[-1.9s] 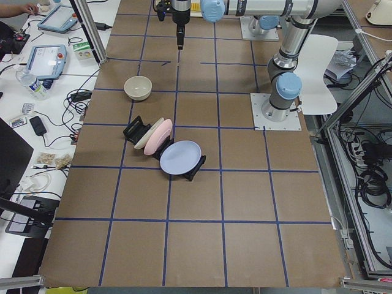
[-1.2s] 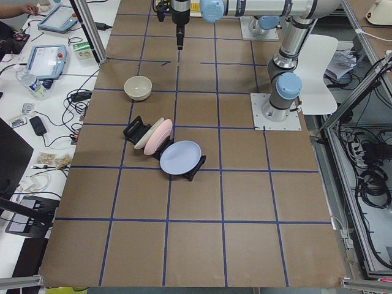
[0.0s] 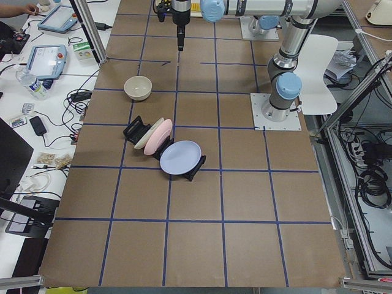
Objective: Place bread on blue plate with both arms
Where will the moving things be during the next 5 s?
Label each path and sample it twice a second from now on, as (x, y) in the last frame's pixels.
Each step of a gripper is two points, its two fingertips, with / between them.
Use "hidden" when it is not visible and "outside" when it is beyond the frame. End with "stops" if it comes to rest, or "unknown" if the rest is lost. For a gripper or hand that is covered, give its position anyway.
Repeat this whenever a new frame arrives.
robot's left gripper: (181, 51)/(182, 38) (182, 52)/(182, 40) (181, 53)/(181, 40) (180, 59)/(178, 46) (186, 87)/(179, 73) (195, 133)/(183, 119) (198, 158)/(186, 144) (198, 168)/(188, 157) (197, 171)/(189, 162) (196, 171)/(190, 165) (193, 168)/(193, 168)
robot's right gripper: outside outside outside outside outside outside outside (196, 0)/outside (198, 8)/(199, 2) (199, 11)/(199, 5) (199, 13)/(199, 8)

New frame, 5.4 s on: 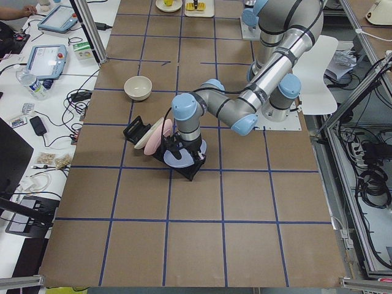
blue plate: (185, 153) (187, 119) (188, 87) (184, 74) (180, 60) stops
yellow ridged bread: (195, 6) hidden hidden hidden hidden hidden (178, 12) (179, 28) (180, 44) (182, 56) (183, 59)
robot's left gripper: (197, 161)/(197, 161) (206, 135)/(206, 135) (196, 94)/(196, 94) (181, 59)/(181, 59) (176, 61)/(176, 61) (176, 68)/(176, 68) (173, 69)/(176, 61) (178, 61)/(183, 50) (189, 48)/(193, 36) (187, 45)/(191, 33) (181, 44)/(183, 32)
robot's right gripper: (198, 10)/(198, 8) (195, 5)/(195, 4) outside outside outside (180, 4)/(180, 3) (181, 15)/(181, 14) (181, 32)/(182, 31) (182, 52)/(182, 51) (183, 61)/(184, 59) (179, 57)/(181, 50)

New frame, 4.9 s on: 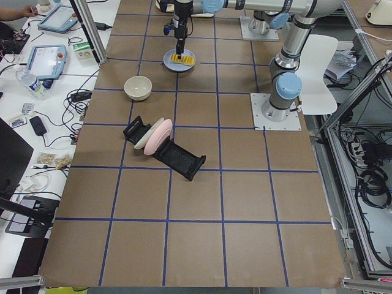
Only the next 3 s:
robot's right gripper: (181, 60)/(183, 55) (173, 33)/(176, 25) outside outside stops

